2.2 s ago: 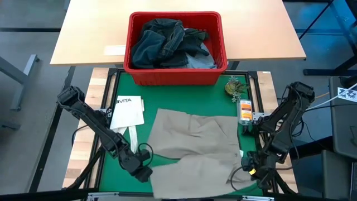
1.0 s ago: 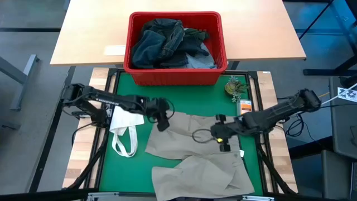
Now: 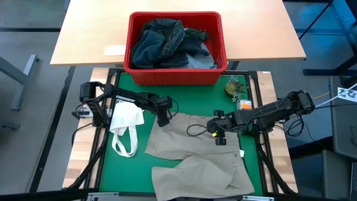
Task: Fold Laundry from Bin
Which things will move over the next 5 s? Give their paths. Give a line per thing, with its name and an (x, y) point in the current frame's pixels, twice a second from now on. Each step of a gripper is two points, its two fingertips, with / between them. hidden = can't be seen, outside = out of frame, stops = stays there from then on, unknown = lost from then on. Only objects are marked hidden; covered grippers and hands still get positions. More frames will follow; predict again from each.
khaki shorts: (199, 155) (199, 155) (191, 146) (189, 142) (190, 140) (190, 140) (190, 140) (193, 137) stops
left gripper: (161, 114)/(162, 112) (161, 113)/(162, 112) (156, 105)/(157, 103) (154, 102)/(155, 100) (154, 101)/(155, 99) (154, 101)/(155, 99) (154, 101)/(155, 99) (155, 100)/(156, 99) (154, 100)/(155, 99) (153, 103)/(156, 97) (152, 122)/(156, 116)
right gripper: (218, 134)/(217, 130) (218, 133)/(217, 131) (218, 130)/(217, 127) (223, 131)/(221, 128) (223, 130)/(222, 127) (220, 119)/(219, 112) (218, 108)/(218, 100) (220, 101)/(220, 99) (219, 100)/(219, 98) (219, 102)/(219, 95) (220, 110)/(220, 103)

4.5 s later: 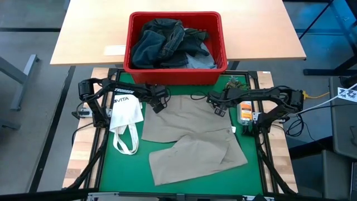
khaki shorts: (192, 137) (192, 137) (192, 137) (192, 137) (192, 137) (192, 138) (191, 139) (191, 140) (190, 143) (189, 146) (189, 146)
left gripper: (153, 103)/(156, 97) (152, 122)/(156, 116) (150, 141)/(156, 135) (150, 158)/(157, 152) (150, 175)/(159, 170) (151, 185)/(160, 181) (154, 187)/(160, 184) (156, 189)/(159, 187) (157, 191)/(159, 189) (157, 192)/(160, 189) (155, 187)/(162, 181)
right gripper: (219, 102)/(219, 95) (220, 110)/(220, 103) (221, 118)/(220, 110) (223, 129)/(221, 121) (226, 141)/(222, 134) (229, 150)/(225, 144) (233, 154)/(229, 148) (237, 159)/(233, 152) (239, 164)/(235, 160) (239, 169)/(237, 167) (239, 169)/(237, 167)

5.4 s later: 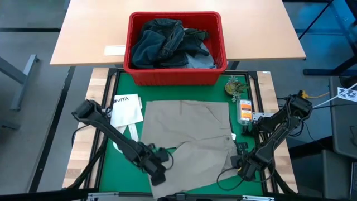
left gripper: (155, 176)/(161, 170) (152, 169)/(158, 163) (155, 167)/(158, 163) (156, 165)/(157, 164) (153, 162)/(154, 160) (149, 158)/(151, 155) (147, 157)/(152, 152) (148, 155)/(156, 150) (151, 165)/(160, 161) (151, 183)/(160, 179) (150, 189)/(158, 186)
right gripper: (239, 169)/(237, 167) (239, 169)/(237, 167) (239, 169)/(237, 167) (239, 169)/(237, 167) (239, 169)/(237, 167) (239, 169)/(237, 167) (239, 170)/(235, 167) (240, 175)/(235, 169) (240, 178)/(235, 171) stops

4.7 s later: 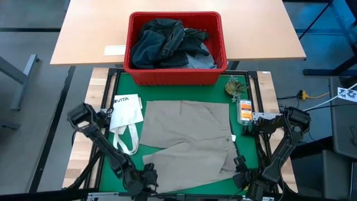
khaki shorts: (189, 145) (189, 145) (189, 145) (188, 144) (187, 140) (182, 128) (180, 120) (183, 117) (184, 112) stops
left gripper: (150, 188)/(158, 184) (151, 190)/(158, 187) (153, 189)/(155, 188) (151, 184)/(153, 183) (147, 166)/(149, 165) (148, 125)/(149, 123) (150, 99)/(151, 97) (155, 95)/(156, 94) (157, 94)/(158, 92) (156, 94)/(157, 90) (153, 95)/(156, 89)
right gripper: (237, 178)/(234, 172) (237, 178)/(234, 173) (236, 176)/(234, 174) (235, 174)/(233, 172) (232, 168)/(230, 167) (218, 141)/(217, 139) (214, 114)/(213, 112) (216, 99)/(216, 97) (218, 96)/(218, 93) (219, 95)/(219, 91) (219, 95)/(220, 89)

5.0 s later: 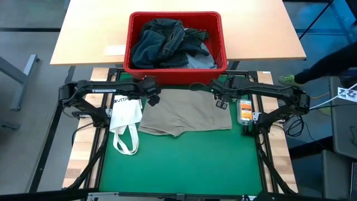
left gripper: (153, 95)/(156, 89) (151, 112)/(154, 105) (154, 130)/(157, 123) (152, 135)/(157, 131) (154, 138)/(159, 134) (155, 139)/(161, 135) (156, 139)/(164, 135) (159, 138)/(166, 136) (162, 136)/(169, 133) (161, 134)/(167, 133) (159, 135)/(162, 134)
right gripper: (219, 95)/(220, 89) (215, 110)/(215, 102) (218, 126)/(217, 119) (223, 125)/(222, 123) stops

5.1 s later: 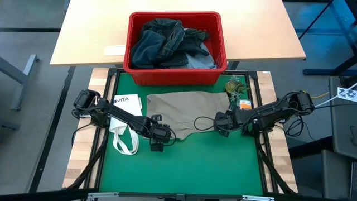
khaki shorts: (186, 114) (186, 114) (185, 117) (187, 119) (187, 119) (187, 119) (187, 121) (186, 124) stops
left gripper: (158, 135)/(161, 134) (160, 137)/(162, 136) (153, 143)/(156, 142) (152, 145)/(157, 142) (156, 127)/(161, 122) (159, 120)/(162, 117) (159, 129)/(161, 127) (158, 142)/(160, 140) (158, 137)/(162, 134) (162, 117)/(165, 113) (160, 114)/(162, 110)
right gripper: (223, 125)/(222, 123) (223, 125)/(222, 123) (223, 125)/(222, 123) (225, 124)/(224, 122) (222, 126)/(220, 121) (221, 127)/(220, 123) (220, 126)/(219, 123) (219, 126)/(217, 123) (215, 130)/(214, 125) (219, 135)/(216, 129) (223, 132)/(220, 127)

